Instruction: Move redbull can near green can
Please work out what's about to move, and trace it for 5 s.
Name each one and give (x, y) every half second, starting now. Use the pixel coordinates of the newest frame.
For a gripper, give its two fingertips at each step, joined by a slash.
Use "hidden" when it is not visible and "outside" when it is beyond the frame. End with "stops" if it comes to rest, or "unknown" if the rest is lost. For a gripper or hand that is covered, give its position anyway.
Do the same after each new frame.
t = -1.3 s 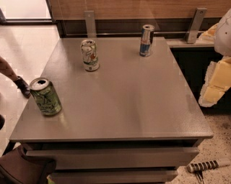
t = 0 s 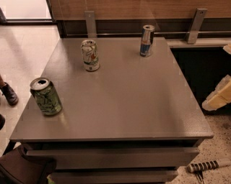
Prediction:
robot gripper: (204, 106)/(224, 48) (196, 83)/(227, 36) (188, 68)/(223, 29) (179, 57)/(216, 24) (171, 47)/(208, 18) (158, 48)/(190, 25) (146, 48)/(174, 29) (137, 49)/(162, 31) (135, 46)/(154, 32) (137, 42)/(146, 34) (137, 40)/(144, 33)

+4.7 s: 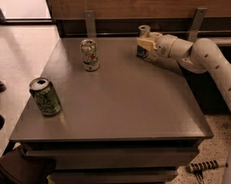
Red Bull can: (143, 41) (144, 40) (144, 39) (144, 37) (144, 37) (137, 50) (123, 65) (108, 78) (91, 84) (85, 86) (83, 88)
robot gripper: (138, 41)/(144, 34) (137, 39)/(144, 33) (137, 37)/(145, 31) (137, 36)/(145, 30) (136, 35)/(145, 28) (129, 50)/(138, 42) (115, 66)/(125, 57) (98, 79)/(109, 69) (82, 86)/(92, 74) (75, 88)/(86, 76) (73, 89)/(84, 78)

